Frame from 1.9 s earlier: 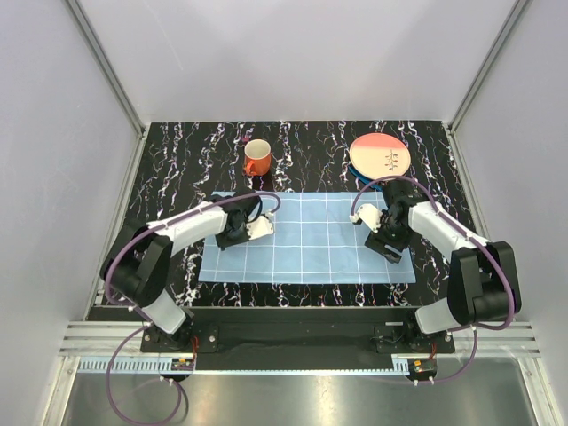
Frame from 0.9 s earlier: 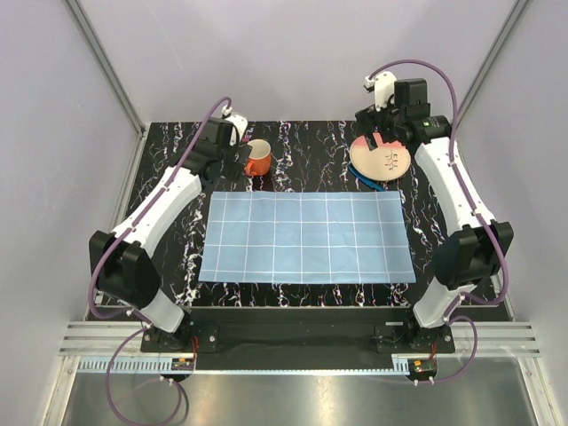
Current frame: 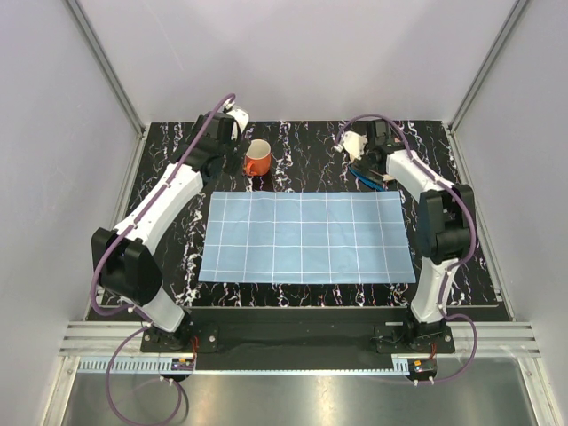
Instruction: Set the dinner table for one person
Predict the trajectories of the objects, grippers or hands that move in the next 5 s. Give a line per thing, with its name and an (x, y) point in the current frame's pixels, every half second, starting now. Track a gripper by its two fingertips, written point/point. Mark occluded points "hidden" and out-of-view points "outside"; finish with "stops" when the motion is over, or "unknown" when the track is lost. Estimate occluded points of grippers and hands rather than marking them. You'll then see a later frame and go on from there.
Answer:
pink and cream plate: (380, 157) (380, 157) (380, 157) (380, 157) (380, 157) (380, 157) (380, 157) (380, 157) (379, 157) (375, 160) (368, 162)
robot's left gripper: (198, 147)/(227, 161) (197, 147)/(225, 163) (197, 142)/(225, 159) (197, 142)/(225, 159) (199, 145)/(226, 164) (201, 134)/(227, 155) (201, 130)/(226, 153) (203, 123)/(227, 147) (206, 116)/(231, 141) stops
robot's right gripper: (379, 174)/(389, 154) (375, 171)/(383, 154) (373, 173)/(383, 157) (396, 164)/(417, 161) (397, 166)/(415, 171) (398, 165)/(414, 172) (398, 162)/(412, 169) (400, 162)/(409, 168) (407, 167)/(407, 168) (406, 167)/(406, 167) (398, 166)/(398, 166)

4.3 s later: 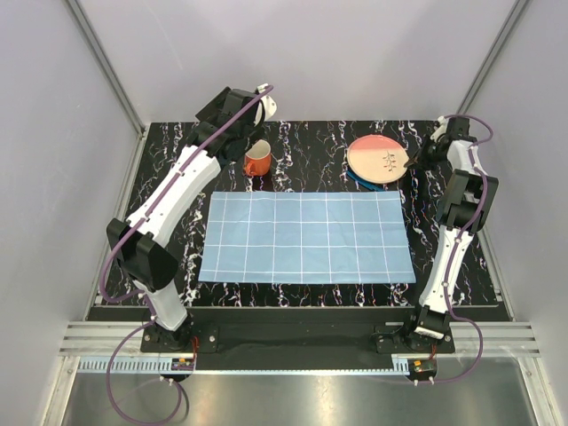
pink and cream plate: (377, 159) (370, 161) (367, 161) (365, 158) (364, 157) (363, 160) (362, 163) (358, 161) (354, 161) (351, 165) (351, 165)
blue knife: (364, 181) (361, 184) (360, 185) (360, 185) (359, 185) (361, 186) (362, 187) (363, 187) (366, 188) (373, 188) (373, 188)
robot's left gripper: (207, 115)/(231, 140) (208, 115)/(232, 141) (213, 117)/(236, 142) (214, 116)/(236, 143) (238, 129)/(255, 157) (281, 149)/(297, 172) (297, 155)/(318, 167) (302, 171)/(320, 182) (300, 168)/(318, 180) (295, 167)/(311, 179) (293, 166)/(310, 179)
robot's right gripper: (406, 167)/(406, 167) (400, 167)/(400, 167) (396, 165)/(396, 165) (394, 160)/(394, 160) (395, 156)/(395, 156) (395, 159)/(395, 159) (393, 168)/(393, 168) (391, 164)/(391, 164) (385, 154)/(385, 154) (385, 155)/(385, 155) (388, 161)/(388, 161)

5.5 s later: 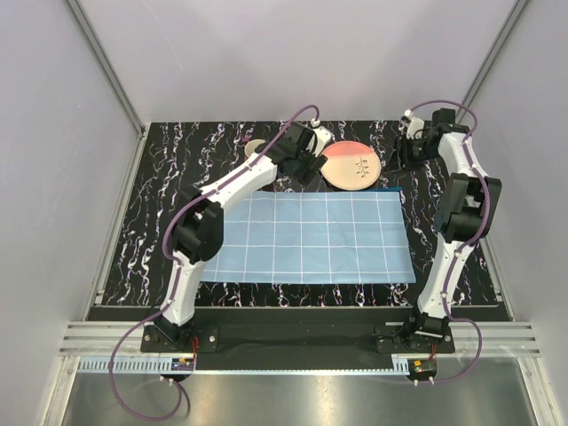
robot's left gripper: (293, 166)/(309, 179) (289, 165)/(307, 180) (280, 170)/(299, 191) (269, 168)/(288, 191) (261, 165)/(280, 188) (257, 163)/(275, 186) (253, 161)/(272, 184) (252, 160)/(272, 183) stops
robot's right gripper: (385, 171)/(393, 171) (398, 183)/(410, 175) (397, 186)/(406, 173) (396, 186)/(403, 171) (384, 193)/(388, 177) (384, 190)/(387, 181) (387, 184)/(387, 183) (395, 188)/(395, 187) (410, 197)/(413, 190) (409, 185)/(412, 173) (392, 180)/(392, 169)

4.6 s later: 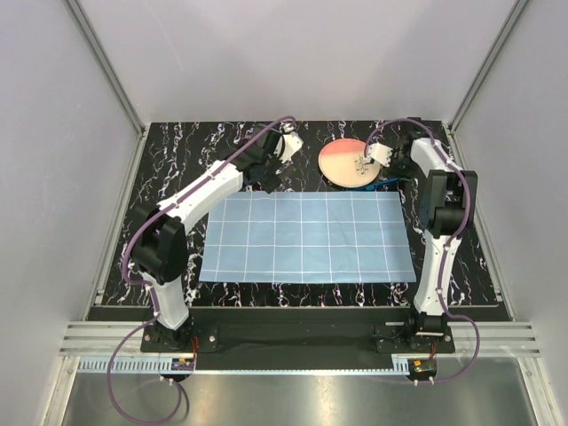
blue knife: (372, 185) (370, 185) (370, 185) (370, 185) (370, 185) (370, 185) (371, 185) (372, 184) (370, 183) (382, 185) (397, 188)
robot's left gripper: (250, 159)/(270, 181) (248, 157)/(268, 179) (246, 156)/(266, 178) (245, 156)/(265, 178) (244, 155)/(264, 178) (243, 151)/(263, 174) (243, 151)/(263, 174) (243, 151)/(264, 174) (240, 147)/(262, 170) stops
robot's right gripper: (405, 181)/(407, 169) (390, 180)/(391, 169) (390, 181)/(390, 168) (386, 183)/(386, 176) (386, 183)/(386, 178) (387, 191)/(388, 182) (383, 192)/(385, 182) (376, 189)/(378, 178) (377, 185)/(377, 182) (386, 188)/(387, 184) (409, 194)/(411, 190)

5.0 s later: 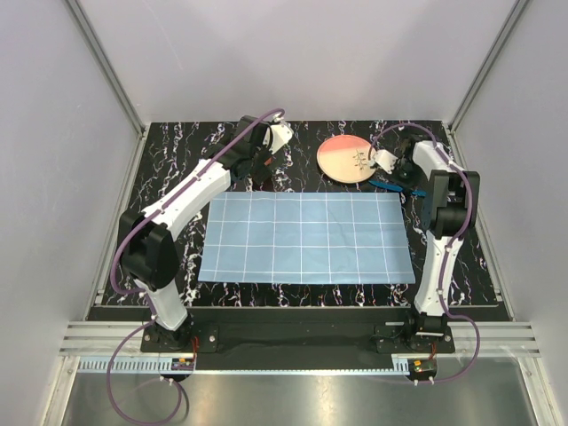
blue knife: (397, 188) (404, 186) (407, 191) (411, 195) (415, 197) stops
robot's left gripper: (239, 147)/(260, 170) (240, 146)/(260, 170) (240, 146)/(261, 170) (239, 145)/(260, 168) (237, 142)/(259, 166) (243, 144)/(263, 169) (259, 152)/(277, 178) (279, 156)/(295, 179) (290, 138)/(314, 151) (307, 162)/(325, 165) (310, 168)/(323, 168)
robot's right gripper: (409, 194)/(411, 190) (415, 195)/(417, 192) (414, 197)/(417, 195) (411, 203)/(415, 202) (414, 204)/(425, 204) (413, 191)/(433, 190) (404, 157)/(422, 157) (383, 165)/(397, 166) (362, 168)/(375, 170) (370, 167)/(385, 169) (375, 165)/(391, 166)

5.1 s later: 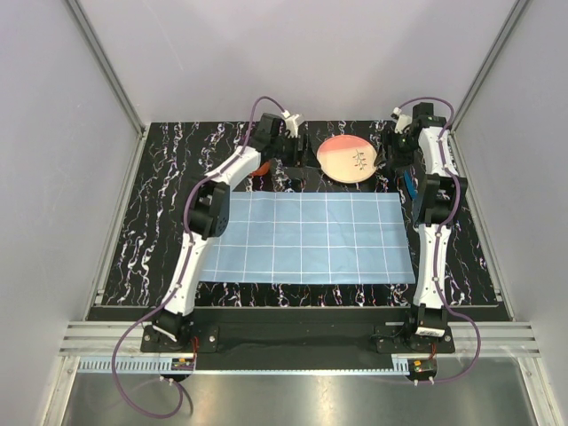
pink and cream plate: (347, 159) (347, 159) (347, 159) (346, 162) (344, 164) (343, 167) (341, 170) (338, 176) (336, 181) stops
robot's left gripper: (307, 166)/(321, 167) (312, 162)/(327, 167) (310, 169)/(324, 177) (312, 165)/(327, 175) (312, 163)/(326, 174) (312, 163)/(327, 174) (312, 166)/(326, 176) (311, 168)/(324, 180) (307, 179)/(319, 191) (301, 180)/(314, 185) (303, 182)/(316, 186)
robot's right gripper: (376, 165)/(391, 166) (377, 159)/(393, 160) (372, 162)/(380, 163) (373, 162)/(373, 162) (372, 163)/(372, 163) (370, 166)/(370, 166) (369, 169)/(369, 169) (369, 172)/(369, 172) (364, 177)/(364, 177) stops

